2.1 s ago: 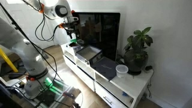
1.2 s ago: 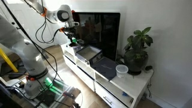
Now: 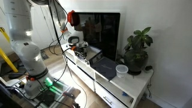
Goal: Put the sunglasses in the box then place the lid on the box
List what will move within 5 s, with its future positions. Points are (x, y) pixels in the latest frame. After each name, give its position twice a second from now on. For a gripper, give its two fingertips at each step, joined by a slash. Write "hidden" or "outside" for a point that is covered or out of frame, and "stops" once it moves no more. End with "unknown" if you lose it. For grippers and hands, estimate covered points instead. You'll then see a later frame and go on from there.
gripper: (85, 59)/(79, 57) (86, 60)/(81, 58) (87, 59)/(82, 58) (88, 59)/(83, 59) (87, 60)/(84, 59) (87, 60)/(85, 59) (87, 60)/(86, 59) stops

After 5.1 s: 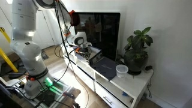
white-framed sunglasses: (88, 62) (87, 60) (86, 56) (85, 54) (85, 53) (85, 55) (84, 56) hidden hidden hidden hidden
gripper: (88, 60)/(87, 60) (87, 59)/(87, 58) (86, 54)/(85, 53) (85, 48)/(84, 47) (86, 51)/(86, 51) (86, 53)/(86, 52) (86, 55)/(87, 52) (88, 54)/(89, 49) (91, 59)/(89, 54) (93, 63)/(90, 58) (96, 68)/(93, 62)

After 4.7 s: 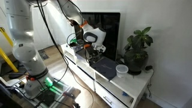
dark blue box lid: (105, 68) (105, 68) (105, 68) (105, 68) (105, 67) (105, 67) (105, 65) (103, 63) (101, 60) (99, 54) (94, 47)
gripper: (94, 63)/(90, 58) (98, 75)/(96, 68) (100, 79)/(100, 71) (100, 77)/(101, 70) (101, 76)/(102, 71) (101, 73)/(102, 71) (100, 71)/(100, 70) (99, 67)/(99, 67) (99, 63)/(99, 62) (95, 55)/(95, 55) (92, 49)/(92, 48)

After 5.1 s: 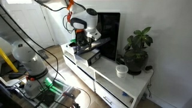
dark blue box lid: (93, 46) (88, 44) (89, 47) (88, 49) (88, 50) stops
gripper: (89, 47)/(89, 47) (82, 45)/(82, 44) (82, 48)/(82, 48) (82, 50)/(82, 49) (82, 50)/(82, 49) (82, 53)/(82, 53) (81, 54)/(81, 53) (83, 53)/(83, 53) (82, 53)/(82, 53) stops

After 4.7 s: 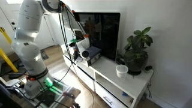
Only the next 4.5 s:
gripper: (82, 54)/(83, 54) (82, 55)/(83, 54) (82, 55)/(83, 53) (82, 55)/(83, 50) (80, 54)/(82, 48) (79, 55)/(80, 48) (80, 54)/(78, 48) (81, 49)/(78, 45) (83, 42)/(78, 40) (83, 42)/(78, 41)

